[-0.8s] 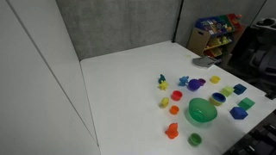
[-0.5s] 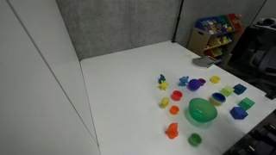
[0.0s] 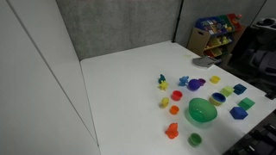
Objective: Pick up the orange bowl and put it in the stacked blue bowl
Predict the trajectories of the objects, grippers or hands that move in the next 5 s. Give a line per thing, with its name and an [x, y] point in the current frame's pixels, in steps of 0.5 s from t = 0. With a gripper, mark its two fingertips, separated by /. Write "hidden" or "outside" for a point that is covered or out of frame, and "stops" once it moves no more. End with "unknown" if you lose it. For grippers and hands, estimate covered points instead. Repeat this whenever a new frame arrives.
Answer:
small red-orange bowl: [177, 96] [177, 96] [177, 96] [177, 96] [177, 96] [177, 96] [177, 96] [177, 96] [177, 96] [177, 95] [189, 88]
gripper: [270, 47]/[269, 51] [248, 55]/[241, 60] [227, 67]/[217, 71] [212, 79]/[202, 84] [203, 83]/[192, 88] [197, 85]/[185, 89] [193, 89]/[181, 92] [189, 92]/[177, 94] [187, 94]/[178, 95] [183, 95]/[181, 95] [194, 88]/[193, 88]

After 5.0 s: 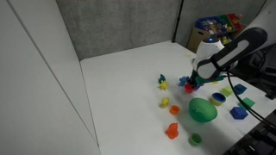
small red-orange bowl: [189, 88] [211, 82] [216, 86] [220, 89] [224, 93] [223, 94] [221, 95] [219, 96] stops
gripper: [194, 88]/[193, 88] [218, 82]/[216, 82] [230, 87]/[229, 87] [232, 91]/[230, 91] [231, 93]/[229, 93] [229, 94]/[228, 94] [227, 93]/[226, 94] [230, 93]/[222, 94] [236, 90]/[222, 92] [242, 80]/[229, 86] [264, 68]/[249, 77]

